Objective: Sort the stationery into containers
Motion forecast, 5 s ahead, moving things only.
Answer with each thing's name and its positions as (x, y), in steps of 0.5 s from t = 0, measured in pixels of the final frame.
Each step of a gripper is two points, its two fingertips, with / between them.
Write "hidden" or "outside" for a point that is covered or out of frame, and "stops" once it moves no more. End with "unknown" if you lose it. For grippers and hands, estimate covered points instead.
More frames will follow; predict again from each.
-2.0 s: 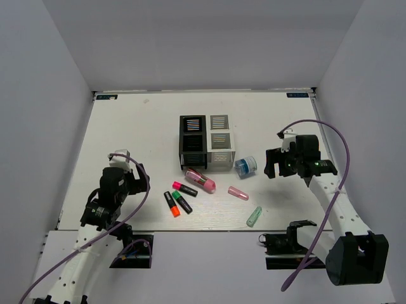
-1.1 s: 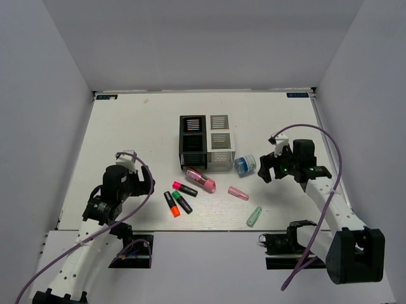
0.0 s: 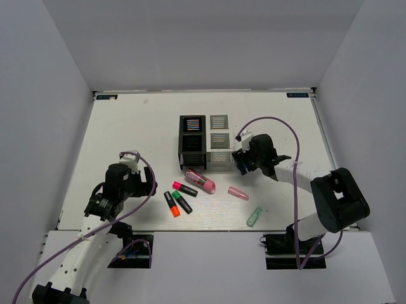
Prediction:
blue jar with white label: (244, 165) (239, 176) (228, 179) (223, 175) (221, 173) (220, 171) (214, 158) (185, 109) (189, 105) (183, 113) (181, 121)
robot's left gripper: (136, 184)/(156, 184) (151, 181)/(161, 182) (188, 177)/(201, 175) (210, 180)/(223, 180) (215, 173)/(227, 172) (218, 173)/(229, 171) (210, 159)/(223, 158) (180, 114)/(196, 115) (184, 112)/(199, 113) (183, 101)/(197, 107) (176, 117)/(189, 125)
robot's right gripper: (238, 166)/(251, 157) (242, 180)/(251, 167) (229, 192)/(224, 174) (222, 185)/(219, 167) (219, 183)/(218, 165) (221, 183)/(220, 165) (222, 179)/(224, 156) (243, 177)/(247, 166) (244, 181)/(252, 164) stops

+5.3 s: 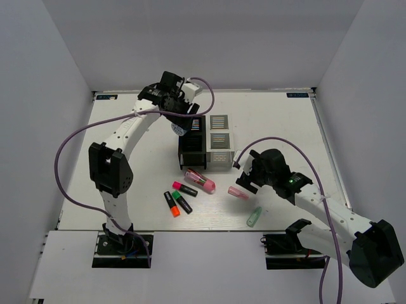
blue jar with white label: (181, 125) (182, 126) (184, 126) (193, 123) stops
robot's left gripper: (179, 120)/(191, 128) (182, 122)/(193, 130) (181, 120)/(193, 128) (180, 118)/(195, 128) (183, 116)/(197, 126) (188, 118)/(201, 124) (191, 119)/(195, 120) (192, 116)/(205, 120) (175, 116)/(194, 113) (179, 127)/(194, 114) (183, 130)/(197, 114)

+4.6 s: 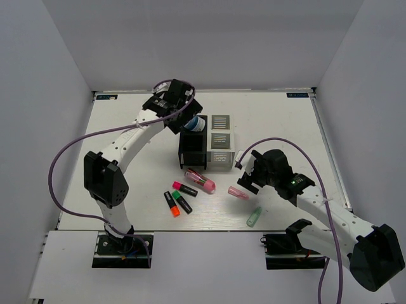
robot's left gripper: (183, 126)/(198, 112) (183, 131)/(196, 114) (184, 131)/(196, 116) (184, 127)/(193, 114) (184, 126)/(194, 113) (184, 117)/(196, 106) (187, 117)/(201, 109) (184, 116)/(199, 111) stops

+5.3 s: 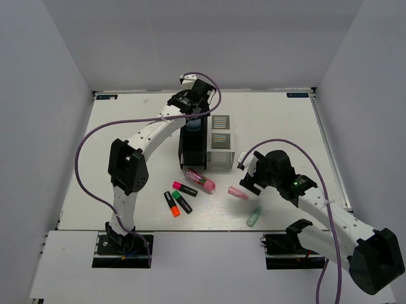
small translucent pink case: (239, 193) (239, 193) (239, 193) hidden (235, 188) (224, 163) (214, 137) (215, 126) (216, 115) (215, 119) hidden
robot's left gripper: (183, 116)/(201, 112) (197, 120)/(197, 120) (133, 185)/(156, 187) (132, 189)/(154, 191) (132, 189)/(153, 189) (133, 189)/(154, 190) (135, 189)/(156, 191) (135, 191)/(156, 193) (136, 191)/(157, 193) (137, 191)/(157, 193) (145, 186)/(165, 188)
robot's right gripper: (246, 183)/(255, 165) (248, 181)/(249, 178) (239, 201)/(241, 190) (233, 199)/(236, 186) (234, 196)/(235, 192) (226, 185)/(226, 181) (208, 132)/(210, 127) (213, 109)/(216, 105) (212, 112)/(215, 108) (213, 117)/(218, 110) (246, 192)/(237, 172)

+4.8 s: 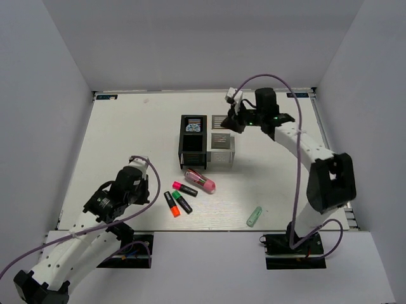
small translucent green case: (254, 217) (254, 217) (255, 217) (253, 213) (237, 179) (220, 138) (215, 123) (219, 123) hidden hidden hidden
robot's left gripper: (148, 193)/(148, 193) (147, 186)/(167, 189) (147, 187)/(167, 190) (147, 186)/(167, 190) (147, 186)/(167, 189) (147, 187)/(167, 190) (147, 189)/(167, 192) (147, 189)/(167, 192) (164, 187)/(168, 187) (191, 189)/(212, 183) (196, 184)/(209, 174)
robot's right gripper: (221, 125)/(221, 124) (259, 225)/(248, 209) (257, 222)/(249, 212) (255, 225)/(251, 221) (234, 186)/(233, 181) (216, 140)/(217, 136) (208, 121)/(210, 117) (212, 118)/(217, 110) (221, 122)/(221, 121) (245, 159)/(255, 152) (260, 165)/(270, 159)

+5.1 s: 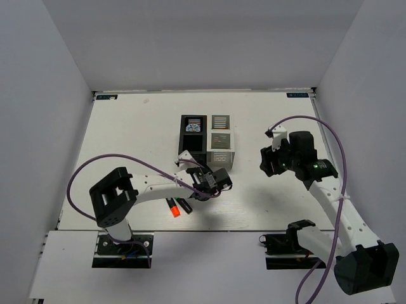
pink-capped tube of pens: hidden hidden hidden hidden hidden (213, 197) (220, 199) (207, 168) hidden hidden hidden
robot's left gripper: (196, 184)/(208, 175) (198, 186)/(210, 177) (201, 186)/(209, 179) (216, 198)/(226, 192) (200, 196)/(214, 187) (195, 189)/(205, 182) (208, 188)/(220, 184) (190, 133)/(205, 132) (186, 109)/(200, 108) (181, 115)/(194, 114) (181, 116)/(194, 115)
robot's right gripper: (261, 166)/(271, 160) (263, 165)/(273, 160) (265, 165)/(276, 160) (267, 163)/(278, 160) (269, 163)/(279, 160) (271, 162)/(281, 159) (267, 166)/(280, 162) (266, 171)/(269, 169) (263, 172)/(269, 169) stops

